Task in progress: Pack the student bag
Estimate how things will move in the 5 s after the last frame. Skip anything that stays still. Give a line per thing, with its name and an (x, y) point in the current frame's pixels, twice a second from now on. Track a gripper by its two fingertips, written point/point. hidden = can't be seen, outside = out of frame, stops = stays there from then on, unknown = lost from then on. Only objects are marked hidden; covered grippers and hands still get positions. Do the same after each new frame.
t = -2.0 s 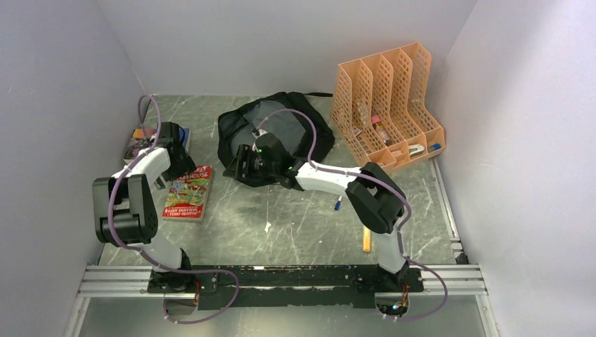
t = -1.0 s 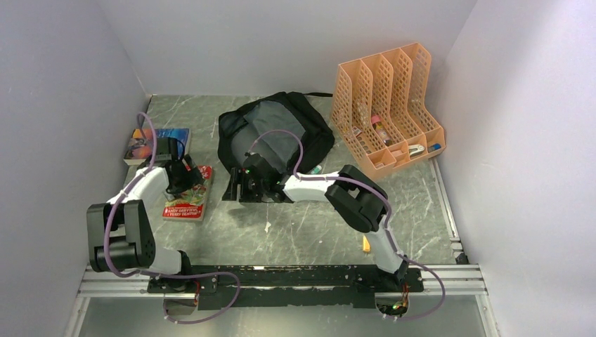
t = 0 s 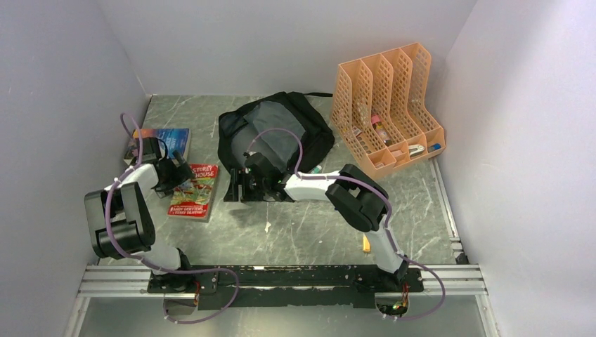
red paperback book: (194, 192) (210, 194) (212, 193) (214, 191) (213, 190) (217, 188) (220, 183) (224, 178) (204, 154) (242, 143) (270, 142)
robot's left gripper: (175, 192)/(194, 178) (191, 201)/(209, 188) (194, 200)/(207, 190) (195, 200)/(208, 190) (193, 202)/(211, 190) (200, 200)/(214, 188) (208, 195)/(218, 184) (217, 184)/(219, 182) (199, 166)/(202, 164) (228, 133)/(231, 134) (247, 149)/(249, 153)
robot's right gripper: (225, 199)/(241, 199) (225, 193)/(242, 195) (223, 186)/(237, 189) (228, 187)/(232, 188) (231, 187)/(232, 187) (235, 185)/(235, 185) (238, 181)/(238, 181) (239, 180)/(239, 180) (243, 183)/(252, 183) (261, 148)/(283, 136) (283, 164)/(299, 133)

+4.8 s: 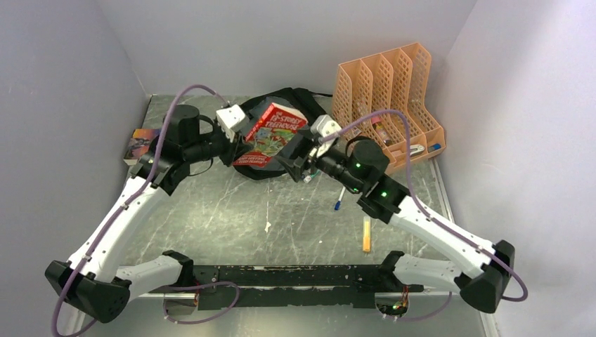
red paperback book: (271, 137) (269, 153) (268, 169) (277, 170) (287, 168) (290, 166) (290, 164) (290, 161) (276, 148) (251, 133) (225, 126)
robot's left gripper: (250, 142)/(252, 145) (249, 159)/(250, 163) (253, 170)/(253, 174) (254, 155)/(258, 188) (255, 148)/(265, 181) (263, 155)/(268, 182) (272, 163)/(274, 181) (275, 169)/(275, 173) (271, 149)/(273, 152) (250, 138)/(253, 139) (215, 136)/(218, 135)
robot's right gripper: (276, 155)/(296, 129) (281, 176)/(291, 141) (276, 185)/(278, 163) (288, 171)/(289, 168) (302, 167)/(302, 163) (303, 165)/(302, 161) (302, 165)/(302, 161) (301, 165)/(301, 161) (301, 148)/(308, 126) (318, 119)/(336, 111) (268, 130)/(287, 119)

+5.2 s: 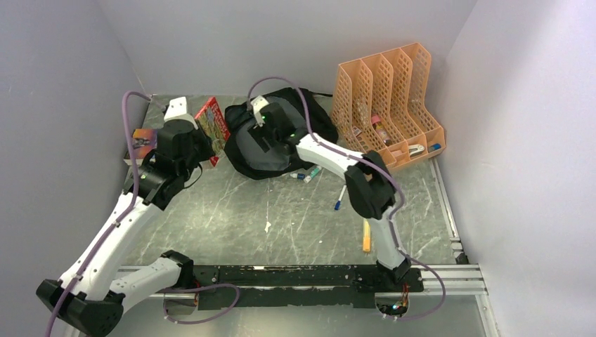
red paperback book: (212, 131) (212, 134) (221, 138) (225, 139) (240, 143) (255, 134) (266, 131) (277, 128) (280, 128) (272, 130) (260, 136)
black backpack with grey lining: (279, 133) (279, 133) (279, 133) (276, 135) (272, 139) (270, 140) (270, 139) (269, 138) (268, 137) (259, 142) (247, 151)
robot's left gripper: (205, 139)/(209, 138) (206, 142)/(209, 141) (214, 145)/(217, 144) (217, 145)/(220, 144) (233, 147)/(235, 145) (249, 139)/(250, 137) (263, 135)/(264, 133) (284, 123)/(285, 121) (283, 130)/(291, 118) (266, 134)/(277, 120) (242, 144)/(255, 129)
robot's right gripper: (264, 140)/(281, 126) (278, 145)/(287, 133) (279, 140)/(279, 140) (280, 132)/(280, 132) (279, 130)/(279, 129) (278, 127)/(278, 127) (276, 128)/(276, 128) (272, 129)/(272, 129) (274, 127)/(274, 127) (265, 126)/(266, 126) (251, 131)/(251, 131)

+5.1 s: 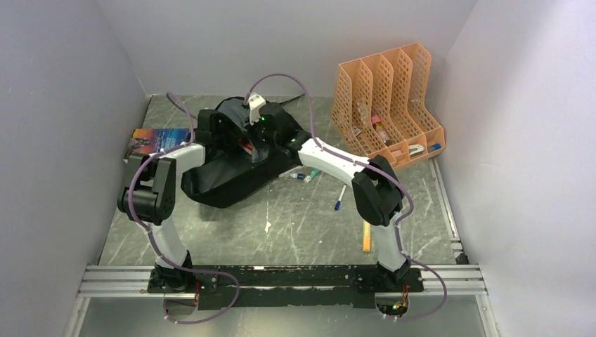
black backpack with grey lining: (243, 154) (242, 154) (241, 155) (248, 150) (255, 145) stops
robot's left gripper: (243, 146)/(255, 132) (243, 154)/(255, 139) (246, 154)/(255, 141) (254, 159)/(266, 147) (245, 141)/(259, 130) (190, 139)/(212, 126) (165, 144)/(191, 128) (141, 140)/(168, 120) (145, 146)/(175, 129) (167, 120)/(196, 109) (168, 109)/(192, 101)
robot's right gripper: (250, 134)/(250, 134) (250, 141)/(250, 141) (250, 143)/(250, 143) (262, 128)/(262, 128) (267, 127)/(267, 127) (261, 138)/(274, 131) (244, 120)/(259, 117) (189, 134)/(203, 134) (184, 158)/(196, 158) (191, 159)/(203, 153) (223, 182)/(233, 173)

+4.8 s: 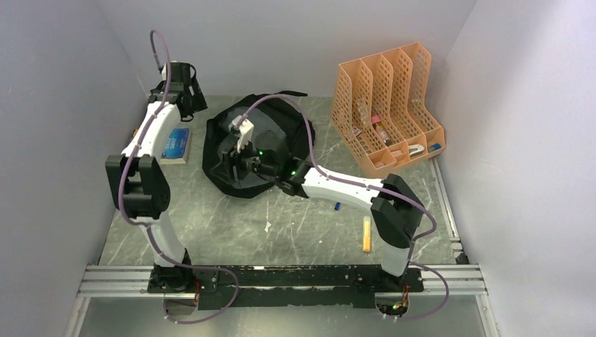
blue and orange book: (157, 146) (157, 146) (157, 146) (157, 146) (157, 146) (157, 148) (157, 155) (156, 161) stops
robot's left gripper: (173, 115)/(197, 107) (160, 113)/(183, 107) (157, 125)/(173, 120) (161, 132)/(179, 127) (166, 134)/(185, 130) (173, 127)/(191, 123) (179, 133)/(196, 130) (182, 152)/(200, 148) (167, 153)/(188, 144) (146, 168)/(163, 150) (152, 190)/(163, 169)
robot's right gripper: (212, 170)/(222, 161) (246, 200)/(256, 189) (254, 205)/(264, 194) (253, 206)/(263, 195) (255, 209)/(265, 197) (256, 210)/(266, 198) (256, 211)/(266, 198) (256, 213)/(266, 201) stops

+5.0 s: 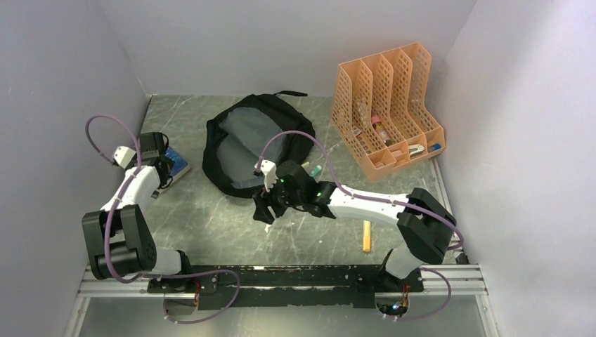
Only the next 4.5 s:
blue and orange book: (155, 164) (155, 164) (155, 164) (155, 164) (155, 164) (156, 164) (158, 163) (159, 163) (161, 163) (168, 164)
robot's left gripper: (153, 191)/(163, 170) (160, 204)/(165, 182) (161, 196)/(165, 176) (152, 163)/(161, 142) (160, 151)/(177, 138) (166, 163)/(181, 156) (184, 170)/(192, 167) (188, 169)/(191, 167) (192, 167)/(192, 167) (204, 168)/(204, 167)

